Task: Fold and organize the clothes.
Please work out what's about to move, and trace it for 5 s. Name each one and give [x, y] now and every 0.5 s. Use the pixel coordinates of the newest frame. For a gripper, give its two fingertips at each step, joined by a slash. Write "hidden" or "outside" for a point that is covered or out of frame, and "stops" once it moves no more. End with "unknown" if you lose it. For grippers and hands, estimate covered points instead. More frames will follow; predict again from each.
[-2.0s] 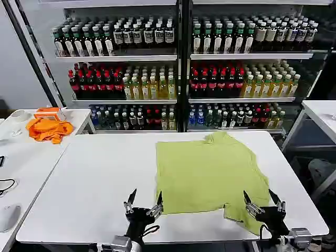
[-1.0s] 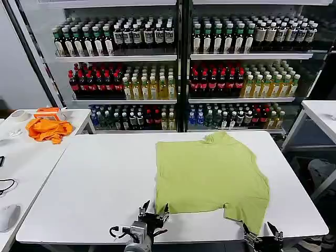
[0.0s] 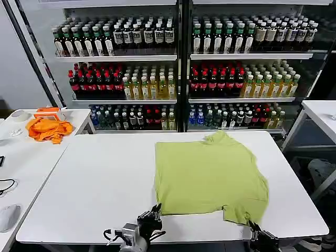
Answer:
light green T-shirt: [211, 179] [205, 180] [202, 175] [201, 171] [200, 170] [200, 169] [200, 169] [200, 169] [201, 171] [195, 182] [188, 194]
robot's left gripper: [159, 206]/[159, 206] [149, 199]/[149, 199] [147, 189]/[148, 190] [149, 182]/[149, 182] [141, 183]/[158, 184] [140, 182]/[157, 183] [149, 187]/[155, 188] [153, 190]/[153, 190] [153, 193]/[153, 193] [137, 202]/[137, 202] [120, 218]/[139, 220]
robot's right gripper: [249, 220]/[249, 220] [250, 210]/[250, 210] [244, 188]/[244, 188] [237, 175]/[237, 175] [223, 177]/[240, 173] [228, 179]/[245, 176] [245, 190]/[252, 190] [249, 192]/[249, 192] [249, 197]/[249, 197] [247, 211]/[247, 211] [232, 219]/[252, 218]

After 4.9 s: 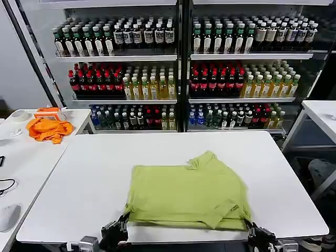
light green T-shirt: [188, 194] [187, 197] [187, 197] [187, 197] [187, 197] [187, 197] [187, 197] [188, 197] [187, 200] [187, 208] [187, 209]
robot's left gripper: [120, 216]/[139, 218] [115, 211]/[135, 214] [117, 191]/[136, 193] [123, 174]/[139, 176] [128, 168]/[138, 169] [134, 171]/[135, 171] [136, 174]/[136, 174] [132, 170]/[133, 170] [130, 176]/[131, 176] [131, 192]/[132, 192] [125, 198]/[143, 200]
robot's right gripper: [233, 221]/[253, 219] [233, 204]/[253, 202] [220, 174]/[237, 173] [207, 156]/[222, 156] [207, 151]/[212, 151] [209, 156]/[209, 156] [208, 156]/[208, 156] [214, 151]/[214, 151] [222, 164]/[222, 164] [234, 181]/[234, 181] [224, 188]/[242, 190]

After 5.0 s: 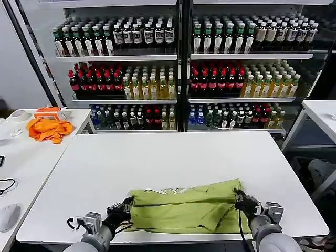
light green T-shirt: [187, 209] [187, 209] [187, 209] [188, 209] [188, 209] [175, 208] [129, 202] [138, 201] [144, 203] [149, 204] [149, 204]
robot's left gripper: [125, 198]/[143, 200] [120, 197]/[139, 198] [127, 207]/[146, 207] [139, 208]/[140, 208] [137, 207]/[138, 207] [117, 197]/[117, 197] [73, 177]/[74, 177] [110, 171]/[111, 171] [160, 183]/[167, 182] [170, 194]/[187, 196] [149, 188]/[167, 189]
robot's right gripper: [224, 188]/[242, 190] [226, 191]/[245, 192] [228, 195]/[248, 197] [231, 196]/[251, 198] [232, 197]/[251, 199] [231, 196]/[251, 199] [230, 196]/[250, 198] [233, 198]/[253, 200] stops

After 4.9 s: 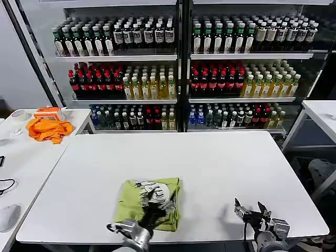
light green T-shirt: [149, 204] [149, 204] [149, 204] [149, 204] [147, 203] [132, 200] [90, 190] [102, 186] [149, 190] [171, 194] [172, 195]
robot's left gripper: [158, 190]/[176, 192] [118, 191]/[136, 188] [121, 200]/[137, 196] [135, 197]/[135, 197] [137, 197]/[137, 197] [120, 188]/[120, 188] [64, 169]/[64, 169] [119, 177]/[119, 177] [177, 186]/[177, 186] [192, 180]/[210, 184] [160, 166]/[178, 166]
robot's right gripper: [235, 198]/[255, 200] [233, 198]/[252, 201] [235, 199]/[254, 202] [236, 200]/[256, 203] [237, 200]/[257, 203] [234, 198]/[254, 201] [231, 196]/[250, 199] [234, 196]/[253, 199] [237, 195]/[256, 198] [235, 191]/[255, 193] [226, 183]/[246, 182]

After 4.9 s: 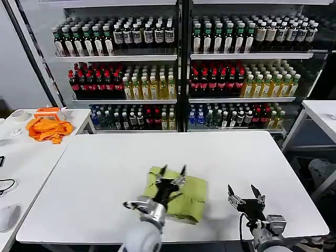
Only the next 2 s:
robot's left gripper: [171, 168]/[189, 168] [121, 170]/[140, 170] [100, 174]/[120, 173] [95, 177]/[115, 175] [95, 176]/[115, 175]
robot's right gripper: [228, 184]/[248, 184] [214, 180]/[233, 180] [201, 182]/[203, 183] [193, 180]/[193, 180] [188, 165]/[204, 166]

